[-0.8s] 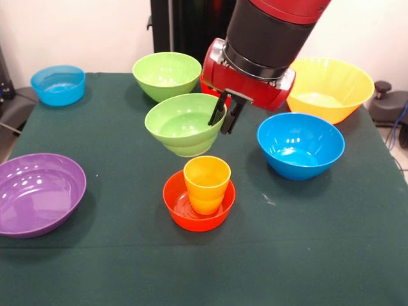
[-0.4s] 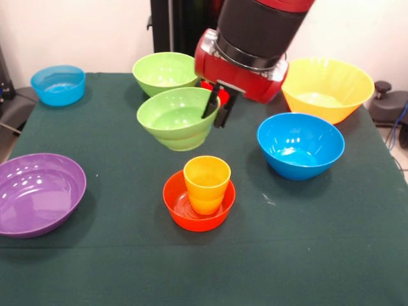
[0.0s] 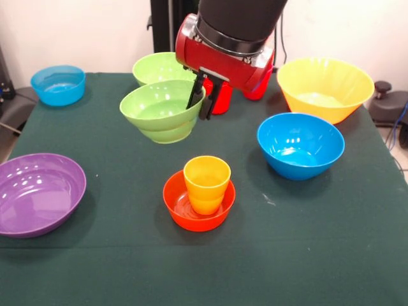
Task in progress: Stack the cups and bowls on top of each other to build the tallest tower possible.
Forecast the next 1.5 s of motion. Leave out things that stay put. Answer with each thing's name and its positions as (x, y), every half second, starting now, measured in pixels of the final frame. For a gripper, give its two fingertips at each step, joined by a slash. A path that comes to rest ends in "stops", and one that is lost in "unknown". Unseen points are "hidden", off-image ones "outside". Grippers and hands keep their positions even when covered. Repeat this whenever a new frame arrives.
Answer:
green ridged bowl: (163, 110) (174, 109) (178, 114) (177, 131)
gripper: (199, 117)/(199, 117) (209, 114)/(209, 114) (216, 118)/(216, 118) (216, 132)/(216, 132)

